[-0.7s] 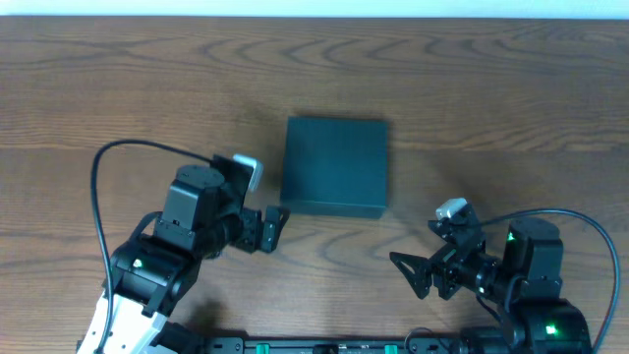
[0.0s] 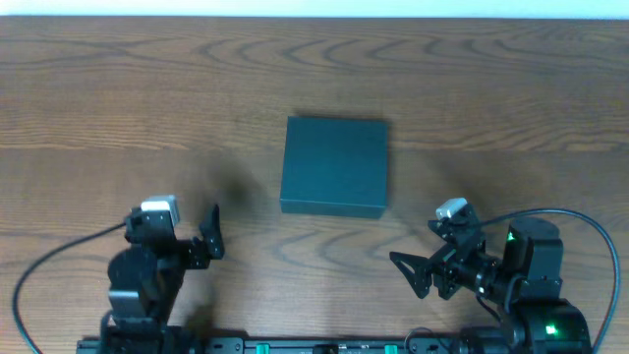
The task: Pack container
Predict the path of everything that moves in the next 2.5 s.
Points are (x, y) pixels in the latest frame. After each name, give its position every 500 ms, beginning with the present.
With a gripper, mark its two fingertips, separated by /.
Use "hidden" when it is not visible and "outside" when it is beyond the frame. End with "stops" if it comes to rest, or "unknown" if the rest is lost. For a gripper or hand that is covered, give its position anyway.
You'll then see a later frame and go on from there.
robot's left gripper: (170, 198)/(221, 201) (179, 207)/(227, 213) stops
robot's right gripper: (392, 255)/(428, 226) (392, 255)/(428, 226) (396, 252)/(434, 223) (412, 259)/(458, 232) (405, 266)/(447, 239) (405, 266)/(447, 239)

